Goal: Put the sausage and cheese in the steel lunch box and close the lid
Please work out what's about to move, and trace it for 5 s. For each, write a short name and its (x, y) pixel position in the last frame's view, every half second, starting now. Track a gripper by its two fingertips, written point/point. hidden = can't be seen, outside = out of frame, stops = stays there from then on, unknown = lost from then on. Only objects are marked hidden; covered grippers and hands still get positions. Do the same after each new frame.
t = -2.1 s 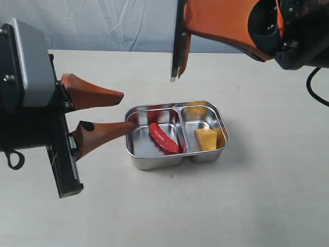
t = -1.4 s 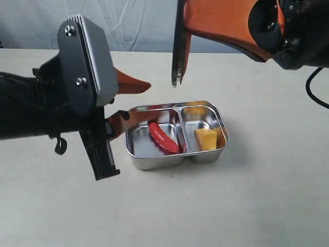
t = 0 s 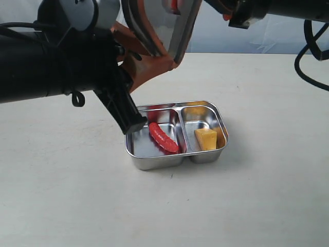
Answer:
transparent lid with orange valve: (167, 3) (177, 2) (175, 0) (178, 4) (185, 26) (203, 53) (244, 109) (258, 125) (254, 113) (259, 116) (247, 102)
robot's left gripper: (165, 45)/(176, 62) (167, 48)/(174, 59) (157, 44)/(164, 54) (141, 39)/(145, 44) (135, 40)/(138, 44) (137, 49)/(139, 51) (123, 42)/(123, 43) (116, 40)/(116, 40) (115, 46)/(116, 46) (107, 82)/(107, 83) (94, 121)/(95, 121)
robot's right gripper: outside outside outside outside (205, 6)/(206, 7) (203, 42)/(203, 43) (221, 65)/(221, 65) (238, 89)/(238, 89) (246, 88)/(246, 88) (250, 93)/(251, 93) (239, 65)/(239, 65)

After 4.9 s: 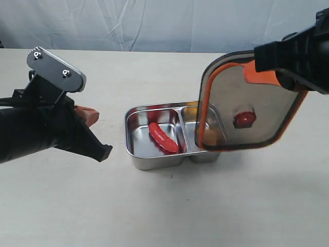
transparent lid with orange valve: (252, 101) (226, 107) (204, 80) (197, 89) (202, 94) (199, 94) (182, 96) (171, 90) (146, 56) (139, 59) (161, 87)
robot's left gripper: (96, 115)/(97, 115) (102, 140)/(102, 140) (103, 127)/(118, 138) (128, 99)/(148, 123) (140, 96)/(160, 121) (149, 99)/(168, 126) (155, 84)/(175, 110) (160, 91)/(165, 99) (130, 54)/(135, 62) (104, 50)/(109, 59) (136, 75)/(139, 83)
robot's right gripper: (245, 73)/(246, 73) (214, 71)/(214, 71) (200, 52)/(200, 52) (196, 63)/(196, 63) (193, 63)/(193, 63) (192, 63)/(192, 63) (181, 58)/(181, 58) (178, 63)/(178, 63) (281, 60)/(281, 60) (255, 43)/(255, 43) (227, 68)/(229, 73)

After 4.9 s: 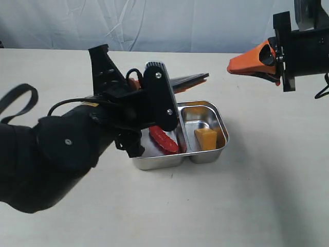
transparent lid with orange valve: (162, 87) (159, 85) (156, 82) (161, 76) (161, 89) (153, 83) (179, 86) (182, 87) (184, 85) (193, 86) (199, 60)
robot's left gripper: (140, 84)/(143, 93) (132, 71)/(135, 79) (153, 83)/(155, 90) (166, 78)/(168, 86) (161, 100)/(164, 108) (148, 80)/(163, 102) (111, 76)/(132, 104) (91, 86)/(111, 113) (48, 61)/(78, 81) (33, 66)/(57, 75) (48, 87)/(68, 93)
robot's right gripper: (228, 66)/(229, 67) (197, 65)/(207, 87) (192, 65)/(203, 88) (190, 77)/(196, 90) (193, 95)/(199, 104) (188, 86)/(194, 97) (207, 103)/(212, 106) (209, 100)/(213, 102) (209, 98)/(212, 100) (217, 98)/(221, 100) (221, 72)/(225, 75)

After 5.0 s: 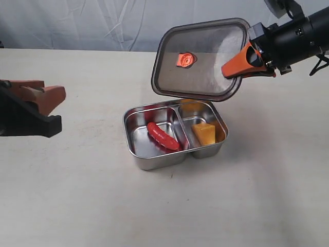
transparent lid with orange valve: (199, 60) (200, 68) (170, 93) (162, 88) (157, 89) (154, 94) (177, 94) (187, 98) (183, 107) (178, 116) (176, 115)
robot's left gripper: (48, 87)/(68, 93) (50, 85)/(58, 80) (66, 85)/(68, 77) (94, 103)/(100, 90) (96, 109)/(102, 96) (110, 109)/(116, 97) (126, 104)/(130, 99) (139, 119)/(144, 116) (133, 136)/(138, 135) (130, 135)/(135, 134) (130, 134)/(135, 133)
robot's right gripper: (221, 72)/(225, 75) (223, 82)/(227, 84) (196, 105)/(200, 106) (188, 103)/(193, 104) (183, 96)/(187, 98) (168, 109)/(173, 110) (212, 102)/(217, 105) (218, 103)/(227, 105) (207, 107)/(219, 110) (210, 111)/(224, 114) (210, 111)/(224, 114)

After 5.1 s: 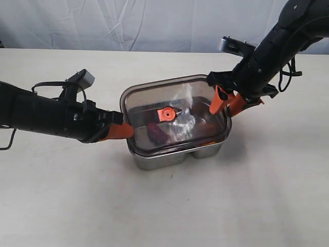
transparent lid with orange valve: (176, 115) (171, 107) (168, 107) (168, 107) (167, 107) (167, 107) (167, 107) (166, 108) (163, 108) (160, 108) (157, 108)
yellow cheese wedge: (204, 134) (204, 134) (204, 134) (204, 134) (204, 134) (204, 134) (204, 134) (204, 134) (204, 132) (202, 130) (199, 127)
robot's left gripper: (130, 134)/(134, 134) (131, 134)/(134, 134) (131, 135)/(134, 135) (132, 140)/(135, 139) (132, 141)/(135, 140) (133, 141)/(136, 141) (134, 142)/(137, 142) (135, 143)/(137, 143) (137, 146)/(139, 146) (138, 148)/(140, 147) (138, 153)/(140, 152)
robot's right gripper: (211, 112)/(229, 114) (215, 114)/(235, 115) (215, 111)/(235, 111) (204, 95)/(223, 94) (209, 95)/(212, 95) (208, 100)/(208, 100) (215, 79)/(215, 79) (206, 83)/(223, 81) (199, 84)/(214, 83) (193, 82)/(200, 81) (196, 81)/(203, 79)

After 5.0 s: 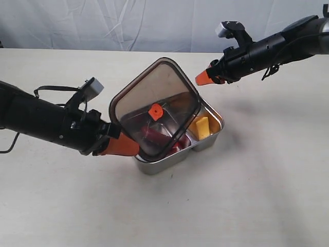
transparent lid with orange valve: (156, 110) (170, 89) (182, 83) (190, 84) (191, 86) (187, 88) (158, 79) (171, 60) (173, 64) (184, 67) (183, 61)
robot's left gripper: (138, 152)/(140, 152) (146, 125)/(147, 125) (152, 120)/(154, 120) (156, 124)/(157, 124) (156, 125)/(157, 125) (153, 124)/(154, 124) (120, 100)/(121, 100) (132, 85)/(133, 84) (132, 90)/(133, 89) (148, 93)/(149, 92) (147, 77)/(148, 76)
robot's right gripper: (196, 82)/(204, 80) (198, 67)/(205, 65) (239, 43)/(245, 45) (240, 43)/(245, 45) (232, 54)/(245, 55) (229, 60)/(246, 60) (231, 43)/(248, 43) (230, 43)/(242, 47) (242, 25)/(242, 25) (218, 40)/(233, 48) (224, 47)/(231, 50)

